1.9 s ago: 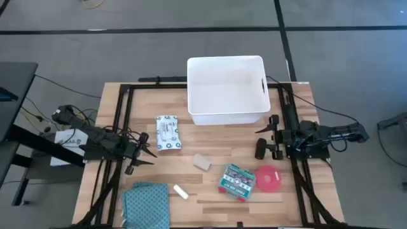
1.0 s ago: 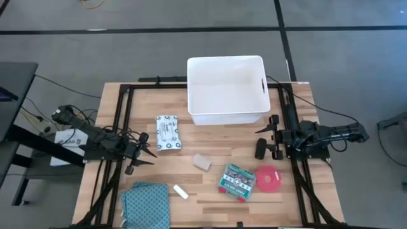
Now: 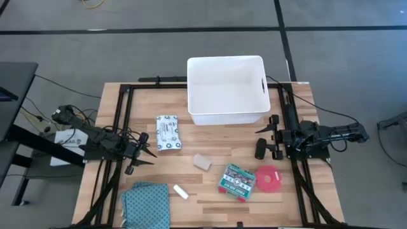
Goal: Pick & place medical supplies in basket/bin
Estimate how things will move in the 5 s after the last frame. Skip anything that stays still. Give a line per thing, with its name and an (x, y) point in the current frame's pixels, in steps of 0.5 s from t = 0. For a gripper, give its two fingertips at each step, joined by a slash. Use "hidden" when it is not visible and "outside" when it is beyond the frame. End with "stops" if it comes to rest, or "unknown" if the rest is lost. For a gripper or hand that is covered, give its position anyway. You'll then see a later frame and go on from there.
robot's left gripper: (157, 158)/(154, 164) (157, 158)/(154, 164) (157, 158)/(154, 164) (157, 158)/(154, 164) (156, 156)/(153, 162) (163, 160)/(161, 166) (167, 163)/(165, 169) (168, 156)/(167, 162) (168, 145)/(169, 151) (169, 130)/(171, 137) (172, 135)/(174, 144)

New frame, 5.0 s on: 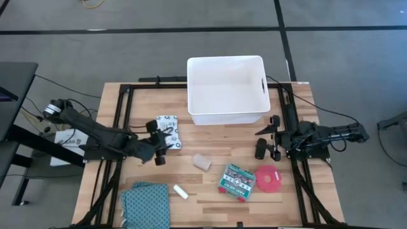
white patterned packet: (168, 132) (168, 132) (168, 132) (168, 132) (168, 132) (169, 130) (169, 129) (169, 128) (178, 135) (181, 153) (194, 134)
robot's left gripper: (172, 135)/(174, 144) (175, 142)/(176, 149) (167, 141)/(169, 148) (167, 141)/(167, 148) (166, 140)/(166, 148) (170, 140)/(171, 147) (165, 139)/(166, 146) (165, 138)/(166, 143) (172, 143)/(172, 143) (173, 143)/(173, 143) (182, 125)/(182, 125)
robot's right gripper: (255, 146)/(255, 136) (269, 139)/(270, 127) (264, 132)/(264, 120) (248, 133)/(248, 123) (238, 136)/(238, 125) stops

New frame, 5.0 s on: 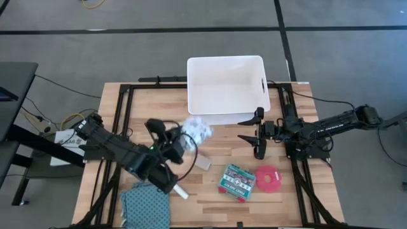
white patterned packet: (194, 134) (209, 99) (204, 93) hidden hidden hidden (207, 108) stops
robot's left gripper: (182, 125)/(182, 125) (203, 86)/(203, 86) (202, 79)/(202, 79) (205, 87)/(206, 87) (205, 87)/(207, 92) (210, 92)/(211, 98) (211, 139)/(210, 146) (200, 166)/(198, 171) (198, 156)/(196, 162) (190, 158)/(187, 164) (183, 175)/(181, 181)
robot's right gripper: (237, 135)/(238, 124) (237, 136)/(236, 126) (235, 144)/(234, 135) stops

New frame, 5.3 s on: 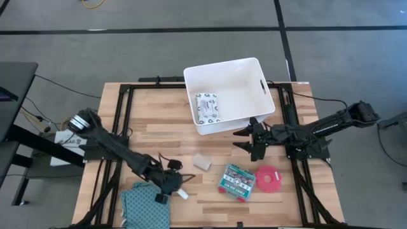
small white gauze roll: (181, 191) (181, 191) (188, 190) (213, 121) hidden hidden hidden hidden hidden hidden hidden
robot's left gripper: (180, 184)/(178, 191) (181, 188)/(178, 194) (189, 188)/(188, 189) (226, 111)/(226, 113) (217, 89)/(218, 93) (222, 93)/(223, 101) (223, 80)/(226, 89) (198, 89)/(201, 98) (187, 103)/(191, 112) stops
robot's right gripper: (233, 143)/(233, 134) (233, 143)/(233, 134) (233, 143)/(233, 134) (233, 143)/(233, 134) (232, 142)/(233, 134) (232, 139)/(233, 130) (233, 141)/(233, 133) (237, 144)/(239, 137) (253, 155)/(256, 151) (254, 157)/(258, 153) (256, 155)/(262, 149)

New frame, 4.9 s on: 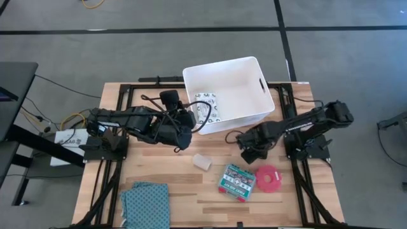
black bandage roll: (261, 149) (261, 149) (261, 149) hidden (250, 144) (234, 118) (239, 112) (244, 106) (248, 101) stops
robot's left gripper: (189, 105)/(191, 114) (189, 105)/(191, 114) (189, 105)/(191, 114) (189, 107)/(191, 116) (191, 106)/(193, 115) (191, 107)/(194, 116) (191, 109)/(194, 118) (191, 109)/(194, 118) (190, 109)/(192, 118) (187, 112)/(189, 121) (187, 117)/(189, 126)
robot's right gripper: (254, 156)/(261, 151) (255, 150)/(263, 146) (261, 147)/(270, 145) (262, 150)/(269, 148) (242, 153)/(245, 150) (232, 114)/(237, 110) (248, 91)/(254, 88) (242, 99)/(249, 94) (231, 108)/(236, 101) (210, 163)/(212, 152) (202, 160)/(205, 151)

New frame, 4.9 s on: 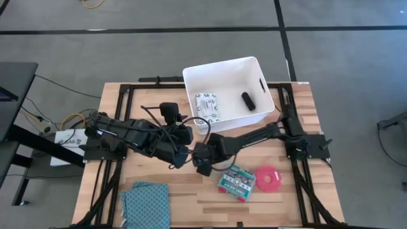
robot's right gripper: (203, 160)/(206, 151) (200, 170)/(203, 161) (200, 175)/(202, 168) (204, 168)/(205, 165) (238, 102)/(240, 99) (243, 96)/(247, 92) (238, 105)/(243, 98) (231, 99)/(238, 90) (233, 142)/(236, 130) (264, 176)/(268, 165) (275, 178)/(279, 169)

